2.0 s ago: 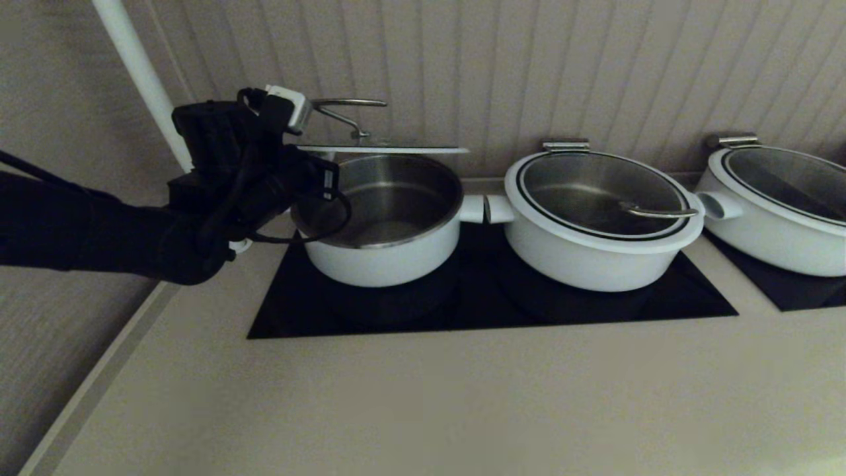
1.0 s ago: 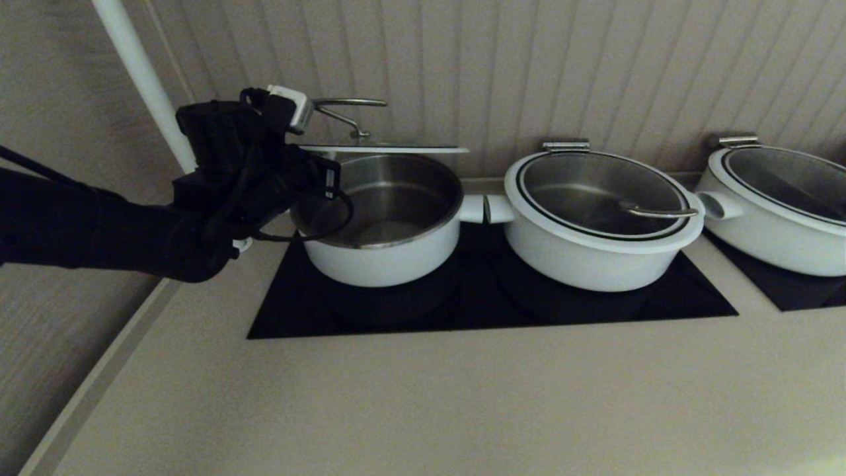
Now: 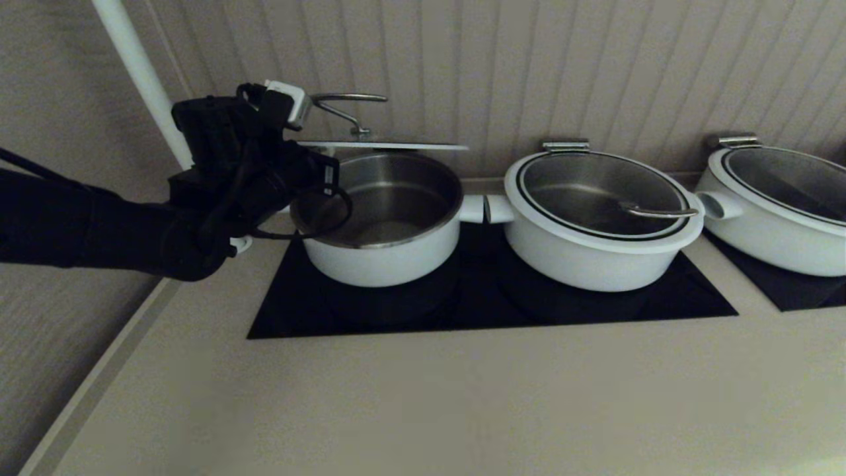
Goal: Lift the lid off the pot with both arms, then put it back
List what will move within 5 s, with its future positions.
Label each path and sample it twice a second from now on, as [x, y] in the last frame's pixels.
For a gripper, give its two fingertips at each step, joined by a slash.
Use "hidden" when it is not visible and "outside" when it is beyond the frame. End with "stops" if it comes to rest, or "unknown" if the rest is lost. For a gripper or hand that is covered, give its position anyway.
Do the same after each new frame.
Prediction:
glass pot lid with white rim and metal handle: [375, 143] [374, 131] [374, 120] [374, 108] [374, 96] [374, 90] [374, 89] [374, 87] stops
robot's left gripper: [330, 143]/[332, 144] [328, 118]/[330, 119] [327, 103]/[329, 104] [324, 79]/[327, 80] [323, 70]/[325, 70] [314, 39]/[316, 39] [317, 43]/[319, 43] [323, 38]/[325, 38] [331, 38]/[333, 39] [324, 46]/[326, 46] [303, 50]/[305, 51]

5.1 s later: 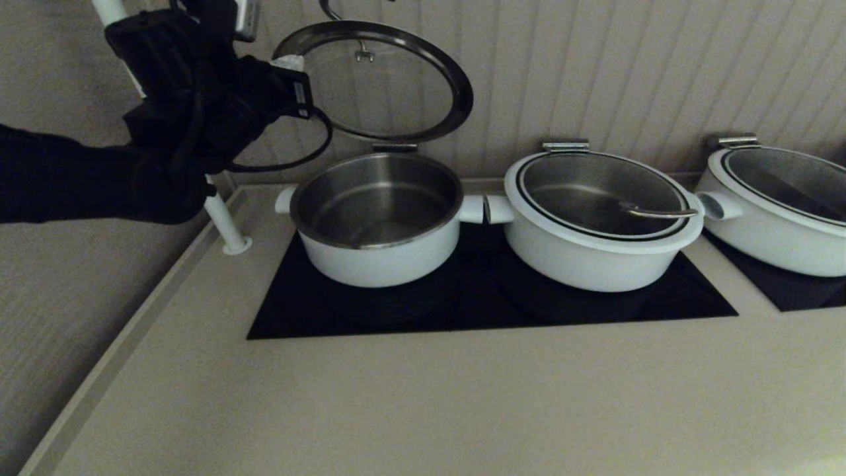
robot's left gripper: [297, 56]/[300, 57] [227, 61]/[230, 61] [171, 37]/[174, 38] [170, 30]/[173, 31] outside outside outside outside [296, 6]/[299, 7] [306, 13]/[308, 13] [307, 16]/[310, 16]

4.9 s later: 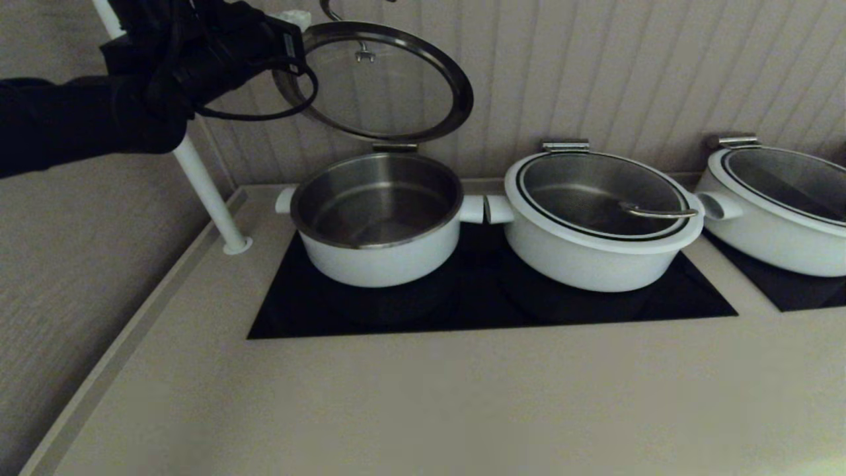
glass pot lid with white rim and metal handle: [373, 81] [373, 82] [374, 85] [375, 89] [375, 93] [374, 108] [374, 113] [374, 120] [374, 125] [374, 130] [374, 135]
robot's left gripper: [307, 15]/[309, 16] [308, 19]/[310, 19] [310, 29]/[312, 30] [311, 36]/[313, 37] [312, 49]/[314, 49] [312, 59]/[314, 59] [309, 60]/[311, 60] [301, 77]/[303, 78] [299, 89]/[301, 89] [300, 99]/[302, 100] [300, 108]/[302, 108]

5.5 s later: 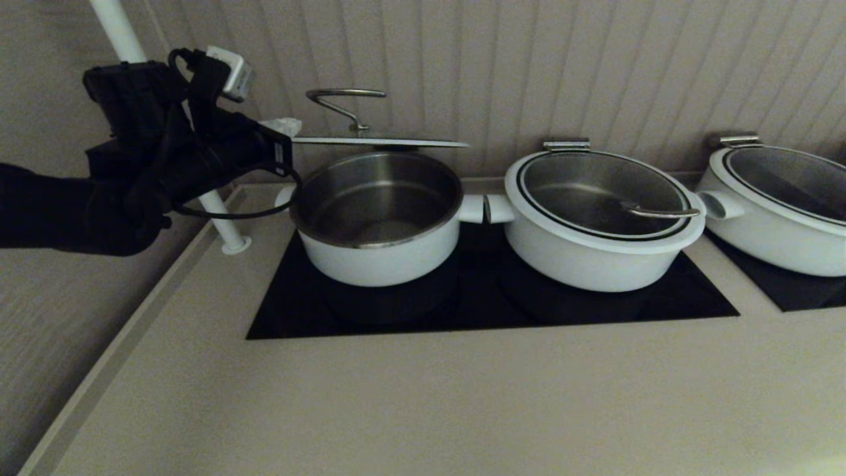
glass pot lid with white rim and metal handle: [374, 140] [374, 145] [374, 149] [374, 153] [374, 161] [374, 165] [374, 171] [374, 177] [374, 182] [376, 189] [377, 194]
robot's left gripper: [299, 122]/[300, 122] [298, 131]/[300, 132] [298, 140]/[300, 141] [300, 148]/[302, 148] [302, 155]/[303, 155] [301, 162]/[303, 162] [302, 179]/[304, 179] [304, 182]/[305, 183] [308, 191]/[310, 192] [310, 200]/[312, 201] [310, 215]/[311, 216]

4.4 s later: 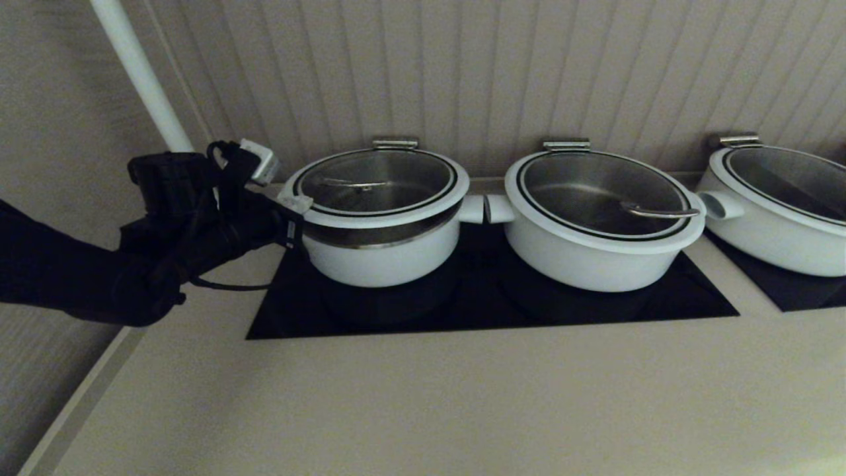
robot's left gripper: [310, 199]/[312, 200] [310, 212]/[311, 213] [311, 221]/[313, 221] [312, 226]/[314, 227] [311, 228]/[313, 228] [303, 221]/[305, 222] [279, 218]/[281, 219] [250, 231]/[252, 231] [215, 266]/[218, 266] [176, 312]/[179, 312] [119, 370]/[122, 371]

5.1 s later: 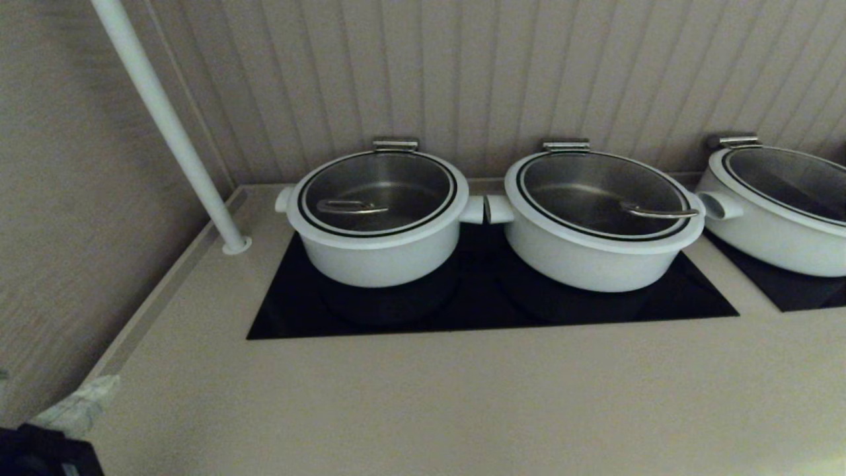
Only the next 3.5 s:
robot's left gripper: [110, 380]/[114, 381] outside outside stops

